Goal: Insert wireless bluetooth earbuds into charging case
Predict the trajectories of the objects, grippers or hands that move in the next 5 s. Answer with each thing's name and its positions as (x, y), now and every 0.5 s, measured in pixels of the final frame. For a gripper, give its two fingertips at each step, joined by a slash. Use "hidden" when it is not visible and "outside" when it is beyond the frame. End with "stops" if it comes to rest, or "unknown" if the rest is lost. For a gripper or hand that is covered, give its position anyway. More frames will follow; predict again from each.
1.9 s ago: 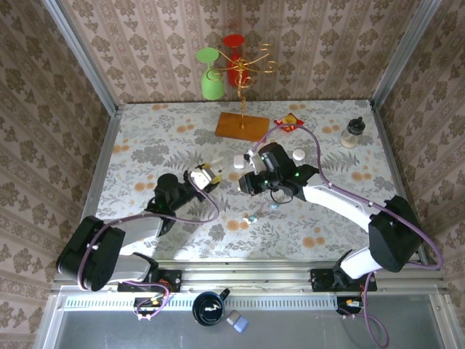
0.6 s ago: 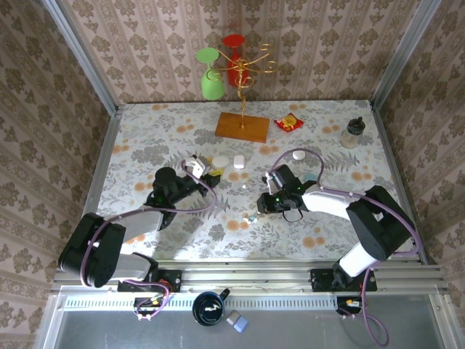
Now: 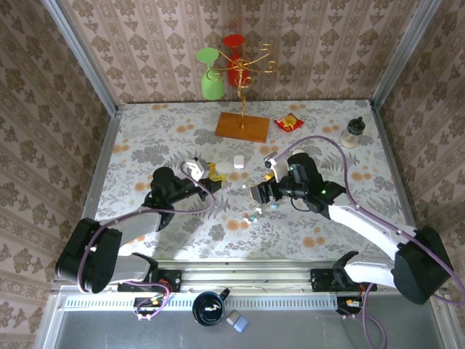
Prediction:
white charging case: (224, 167) (226, 172) (227, 176) (227, 174) (226, 171) (223, 166) (221, 164) stops
robot's left gripper: (222, 168)/(226, 175) (227, 178)/(230, 186) (228, 178)/(230, 185) (227, 178)/(230, 185) (228, 176)/(230, 183) (221, 168)/(224, 175) (221, 168)/(224, 175) (220, 169)/(224, 176) (220, 170)/(224, 176) (221, 170)/(224, 176) (218, 165)/(222, 172)
robot's right gripper: (250, 188)/(264, 176) (233, 184)/(243, 164) (231, 180)/(241, 159) (231, 169)/(244, 147) (233, 161)/(247, 140) (258, 185)/(272, 180) (251, 198)/(261, 196) (249, 204)/(256, 202) (252, 208)/(257, 207) (254, 213)/(257, 212) (255, 205)/(258, 204)

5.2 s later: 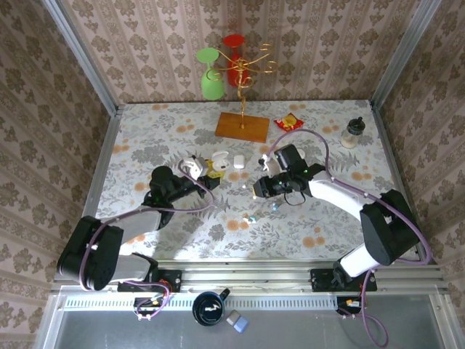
white charging case: (220, 161) (231, 168) (232, 169) (232, 169) (232, 169) (232, 170) (231, 170) (230, 170) (228, 163) (238, 164) (251, 167)
white earbud: (254, 197) (242, 176) (232, 174) hidden hidden hidden hidden hidden hidden hidden hidden
robot's left gripper: (219, 164)/(224, 171) (230, 174)/(234, 180) (232, 174)/(236, 181) (232, 174)/(236, 181) (232, 173)/(237, 180) (231, 175)/(235, 182) (231, 173)/(235, 180) (229, 170)/(233, 177) (228, 164)/(233, 171) (227, 160)/(232, 167) (219, 157)/(233, 177)
robot's right gripper: (252, 190)/(255, 189) (239, 168)/(243, 166) (228, 169)/(231, 167) (226, 169)/(230, 167) (229, 171)/(236, 167) (234, 164)/(240, 161) (224, 157)/(230, 154) (234, 160)/(246, 157) (233, 158)/(238, 164) (232, 157)/(232, 159) (252, 158)/(254, 160)

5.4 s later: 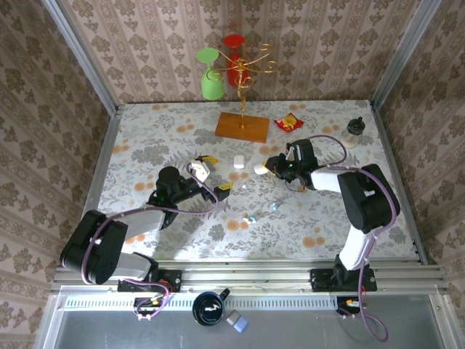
blue charging case: hidden (311, 180) (311, 180) (311, 180) (311, 181) (290, 172) (261, 179) (245, 192) (240, 195) stops
robot's left gripper: (219, 161)/(233, 182) (219, 165)/(233, 185) (220, 162)/(234, 183) (220, 160)/(234, 182) (220, 160)/(234, 182) (220, 160)/(234, 182) (228, 173)/(236, 195) (240, 188)/(241, 202) (242, 194)/(241, 206) stops
robot's right gripper: (264, 163)/(266, 165) (261, 161)/(270, 166) (278, 158)/(299, 157) (301, 179)/(320, 173) (303, 185)/(314, 180) (287, 172)/(294, 168) (258, 184)/(261, 176) (245, 198)/(245, 189) (243, 203)/(242, 194) stops

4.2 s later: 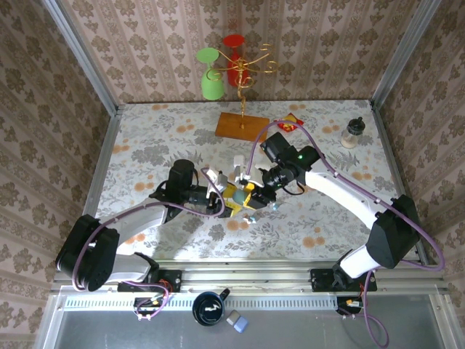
blue charging case: (240, 196) (240, 196) (241, 195) (240, 192) (238, 187) (235, 182) (233, 178) (232, 174) (232, 173) (230, 169) (225, 164)
robot's left gripper: (242, 196)/(241, 208) (242, 196)/(242, 207) (243, 197)/(243, 205) (241, 193)/(241, 201) (238, 191)/(238, 199) (234, 183)/(235, 191) (231, 178)/(233, 186) (232, 177)/(234, 185) (232, 176)/(234, 184) (230, 172)/(232, 180) (225, 167)/(228, 174)
robot's right gripper: (243, 203)/(242, 193) (243, 203)/(242, 193) (243, 203)/(242, 194) (244, 200)/(244, 183) (246, 188)/(249, 171) (245, 182)/(252, 163) (256, 176)/(271, 161) (240, 169)/(253, 153) (238, 166)/(251, 151) (257, 165)/(273, 157) (260, 195)/(273, 194)

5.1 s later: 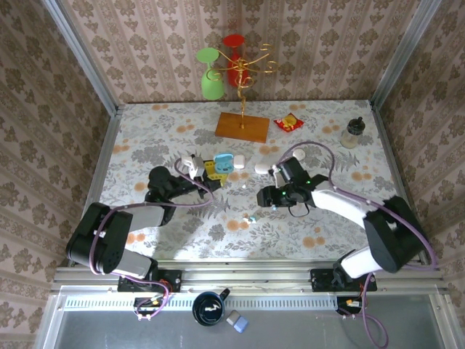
blue charging case: (224, 164) (221, 164) (221, 164) (221, 164) (222, 165) (227, 173) (232, 178) (234, 179) stops
blue earbud: (252, 219) (252, 219) (252, 219) (252, 221) (252, 222) (254, 209) (253, 198) (248, 192) (243, 187) (241, 184) (240, 183)
robot's left gripper: (224, 167)/(227, 174) (222, 168)/(225, 175) (222, 168)/(225, 175) (222, 168)/(225, 175) (222, 168)/(225, 176) (222, 170)/(225, 178) (233, 183)/(236, 190) (236, 184)/(239, 191) stops
robot's right gripper: (257, 199)/(270, 198) (245, 210)/(253, 208) (246, 217)/(251, 216) (248, 219)/(252, 218) (249, 223)/(252, 222) (253, 211)/(256, 210) (250, 185)/(253, 184) (242, 178)/(245, 176) (239, 181)/(242, 178) (240, 180)/(242, 177) (238, 182)/(245, 175)

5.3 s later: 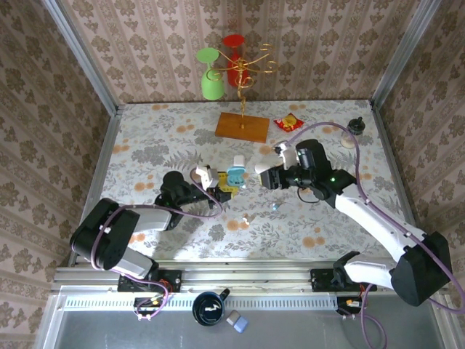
blue charging case: (235, 177) (234, 174) (233, 174) (233, 174) (231, 173) (225, 171) (204, 160) (197, 157) (197, 157) (199, 158) (206, 161)
blue earbud: (239, 182) (237, 179) (237, 179) (236, 179) (235, 178) (228, 176) (208, 164) (201, 161) (201, 161) (203, 161) (210, 164)
blue earbud: (275, 207) (275, 207) (275, 207) (272, 210) hidden hidden (263, 214) hidden hidden hidden hidden
robot's left gripper: (236, 179)/(238, 187) (234, 177)/(237, 185) (234, 177)/(236, 185) (233, 177)/(236, 185) (231, 176)/(234, 183) (228, 176)/(231, 183) (202, 163)/(207, 168) (198, 161)/(204, 166) (198, 161)/(204, 166) (198, 161)/(204, 167) (210, 166)/(215, 172)
robot's right gripper: (259, 174)/(269, 169) (270, 192)/(281, 192) (264, 194)/(274, 195) (263, 205)/(273, 205) (258, 213)/(269, 213) (253, 214)/(265, 213) (251, 209)/(261, 202) (256, 213)/(262, 206) (258, 214)/(262, 210) (257, 210)/(260, 206) (249, 183)/(253, 181)

